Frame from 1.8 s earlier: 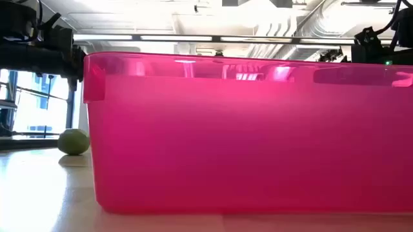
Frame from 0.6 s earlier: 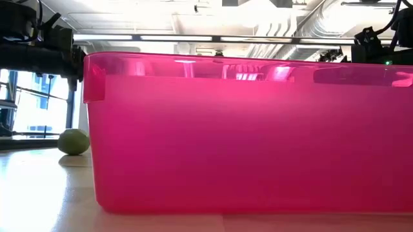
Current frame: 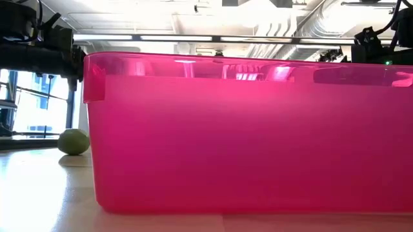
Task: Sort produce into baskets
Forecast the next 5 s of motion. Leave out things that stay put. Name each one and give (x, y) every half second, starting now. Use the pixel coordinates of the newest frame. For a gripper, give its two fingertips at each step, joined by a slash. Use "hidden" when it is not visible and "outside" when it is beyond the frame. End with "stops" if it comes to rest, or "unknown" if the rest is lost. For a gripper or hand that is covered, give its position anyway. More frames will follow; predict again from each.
robot's right gripper: (315, 76)/(315, 76) (315, 76)/(315, 76) (315, 76)/(315, 76) (316, 55)/(316, 55) (323, 48)/(323, 52) (355, 84)/(348, 92) (386, 122)/(362, 126) (389, 143)/(361, 142) (393, 152)/(373, 151) (344, 75)/(338, 84) outside/(292, 7)

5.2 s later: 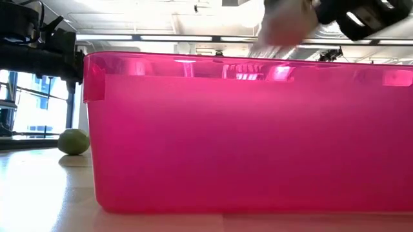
pink translucent plastic bin: (258, 134) (260, 116) (259, 134) (262, 135) stops
garlic bulb: (286, 23) hidden (330, 80) hidden hidden hidden hidden hidden hidden hidden hidden
robot's left gripper: (112, 73)/(112, 73) (112, 73)/(112, 73) (112, 73)/(112, 73) (112, 73)/(112, 73) (113, 72)/(113, 72) (114, 74)/(114, 74) (114, 75)/(114, 75) (114, 76)/(114, 76) (115, 83)/(115, 83) (115, 87)/(115, 87) (115, 87)/(115, 87)
robot's right gripper: (278, 25)/(302, 44) (290, 97)/(319, 104) (315, 97)/(350, 102) (305, 102)/(353, 109) (279, 60)/(314, 73) outside outside outside outside outside outside

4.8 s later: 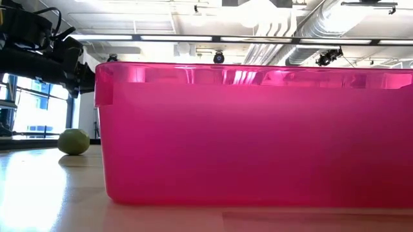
garlic bulb: hidden hidden hidden (319, 15) (281, 64) hidden hidden hidden hidden hidden hidden
robot's left gripper: (115, 87)/(115, 87) (115, 87)/(115, 87) (115, 86)/(115, 86) (115, 86)/(115, 86) (115, 86)/(115, 86) (115, 86)/(115, 86) (115, 84)/(115, 84) (114, 77)/(114, 77) (118, 84)/(118, 84) (122, 99)/(122, 99) (115, 122)/(115, 122)
robot's right gripper: outside outside outside outside (268, 73)/(298, 81) (279, 100)/(314, 106) (255, 78)/(294, 92) (227, 52)/(227, 52) (178, 80)/(178, 80) (223, 78)/(223, 78) (241, 78)/(241, 78)

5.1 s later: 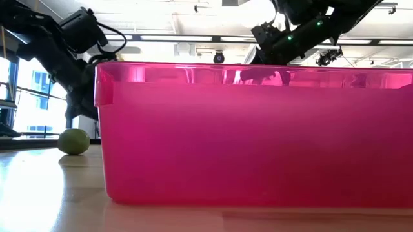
garlic bulb: hidden hidden hidden hidden hidden hidden hidden (296, 61) (301, 88) hidden hidden
robot's left gripper: (114, 126)/(115, 125) (119, 144)/(126, 139) (120, 153)/(127, 150) (125, 147)/(125, 146) (154, 93)/(154, 92) outside (247, 9)/(247, 8) (263, 82)/(264, 82) (263, 115)/(264, 114) (261, 118)/(274, 97) (237, 39)/(237, 37)
robot's right gripper: (241, 77)/(241, 77) (243, 80)/(243, 80) (243, 80)/(243, 80) (242, 79)/(242, 79) (242, 79)/(242, 79) (243, 81)/(243, 81) (245, 85)/(245, 85) (249, 91)/(249, 91) stops

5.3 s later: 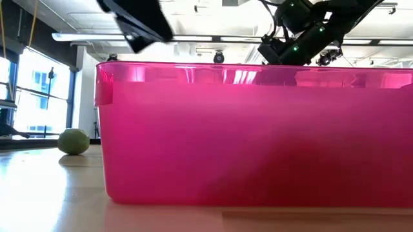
robot's left gripper: (164, 34)/(164, 34) outside outside outside outside outside outside (246, 24)/(246, 24) (221, 67)/(221, 67) (202, 96)/(202, 96) (216, 98)/(216, 98)
robot's right gripper: (251, 93)/(251, 93) (251, 91)/(251, 91) (251, 91)/(251, 91) (251, 91)/(251, 91) (252, 92)/(252, 92) (252, 92)/(252, 92) (257, 98)/(257, 98) (274, 112)/(274, 112) stops

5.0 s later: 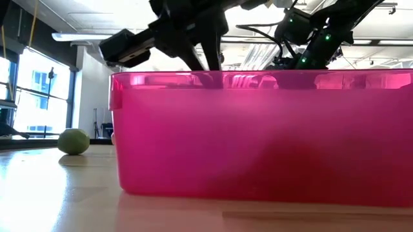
pink translucent plastic bin: (270, 136) (270, 136) (270, 136) (265, 135) (259, 133) (250, 131) stops
robot's left gripper: (216, 98)/(216, 98) (224, 97)/(232, 93) (219, 57)/(222, 56) (211, 100)/(211, 100) (188, 125)/(188, 125) (192, 53)/(192, 53) (177, 45)/(177, 45) (158, 64)/(158, 64) (159, 99)/(159, 99) (157, 103)/(157, 103) (179, 45)/(179, 45)
robot's right gripper: (277, 113)/(277, 113) (277, 113)/(277, 113) (275, 112)/(275, 112) (273, 111)/(273, 111) (273, 110)/(273, 110) (273, 111)/(273, 111) (273, 111)/(273, 111) (273, 111)/(273, 111) (273, 110)/(273, 110) (273, 110)/(273, 110) (269, 107)/(269, 107)

